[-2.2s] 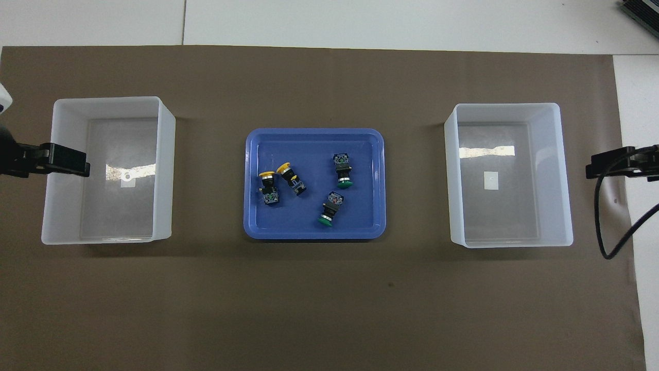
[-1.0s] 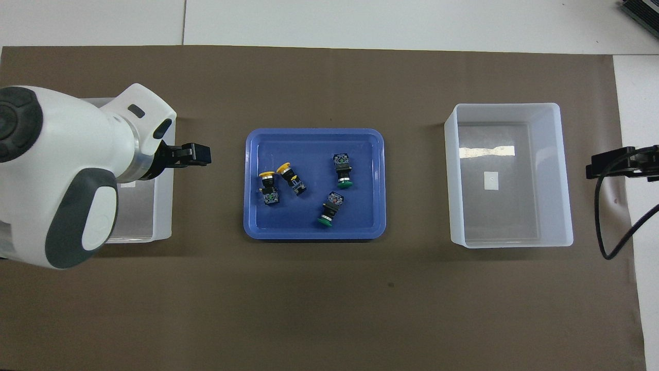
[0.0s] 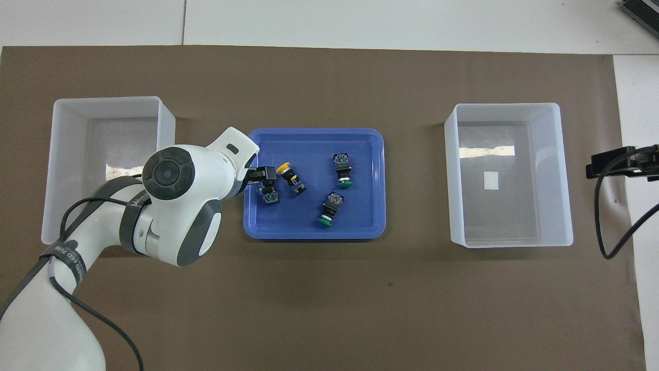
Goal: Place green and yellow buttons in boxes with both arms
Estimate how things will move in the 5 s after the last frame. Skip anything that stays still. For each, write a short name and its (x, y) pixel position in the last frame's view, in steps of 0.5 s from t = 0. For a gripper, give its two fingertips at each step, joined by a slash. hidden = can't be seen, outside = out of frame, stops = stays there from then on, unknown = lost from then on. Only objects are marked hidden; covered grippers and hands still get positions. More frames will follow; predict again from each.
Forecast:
yellow push button: (269, 188) (269, 188) (269, 188) (269, 188) (259, 175) (238, 166) (165, 157) (132, 156) (139, 160) stops
robot's left gripper: (265, 173)/(229, 178) (282, 184)/(246, 190) (282, 189)/(255, 194) (277, 184)/(262, 188) (271, 177)/(255, 181) (205, 135)/(187, 142) (131, 143)/(113, 146) (142, 161)/(125, 162) (137, 148)/(100, 151) (187, 131)/(147, 142) (246, 126)/(213, 149)
robot's right gripper: (648, 175)/(591, 172) (648, 175)/(591, 172) (648, 175)/(591, 172) (648, 175)/(591, 172) (648, 175)/(591, 172) (648, 175)/(591, 172) (647, 175)/(590, 172) (581, 162)/(530, 162) (443, 152)/(402, 146) (371, 147)/(335, 141) (351, 154)/(320, 150)

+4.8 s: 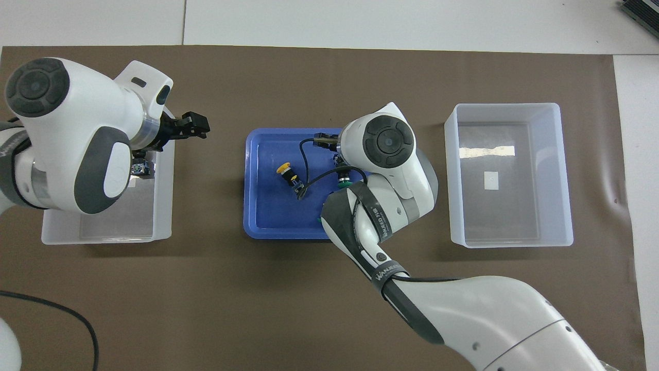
yellow push button: (291, 178) (291, 178) (291, 178) (291, 178) (291, 178) (264, 154) (192, 140) (156, 142) (128, 157) (105, 170) (105, 170)
green push button: (343, 170) hidden (343, 170) (390, 147) hidden (500, 159) hidden hidden hidden (500, 159) (500, 159)
green push button: hidden hidden hidden (331, 208) (331, 208) (331, 208) (331, 208) (331, 208) hidden hidden (358, 190)
robot's left gripper: (226, 128)/(189, 146) (252, 126)/(222, 150) (279, 129)/(254, 155) (300, 155)/(276, 176) (300, 170)/(292, 177) (276, 151)/(274, 153) (200, 134)/(198, 136) (140, 141)/(137, 142) (107, 163)/(100, 164) (117, 158)/(80, 160) (110, 150)/(67, 151)
robot's right gripper: (352, 152)/(317, 147) (347, 158)/(332, 157) (365, 147)/(349, 145) (479, 125)/(460, 126) (513, 140)/(497, 143) (520, 135)/(485, 143) (461, 146)/(422, 139) (380, 180)/(344, 168) (349, 213)/(315, 203) (343, 206)/(321, 199) (363, 181)/(348, 176)

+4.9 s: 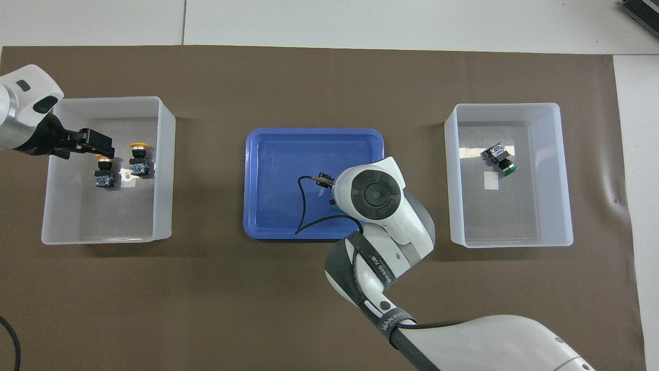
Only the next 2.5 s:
green push button: (341, 194) (472, 162) (500, 174) (490, 188) stops
robot's left gripper: (108, 151)/(66, 152) (115, 161)/(65, 161) (83, 183)/(24, 184) stops
robot's right gripper: (352, 189)/(337, 184) (473, 151)/(454, 152) (502, 167)/(486, 174) (493, 178)/(478, 185) (510, 160)/(476, 169) (547, 145)/(502, 143)

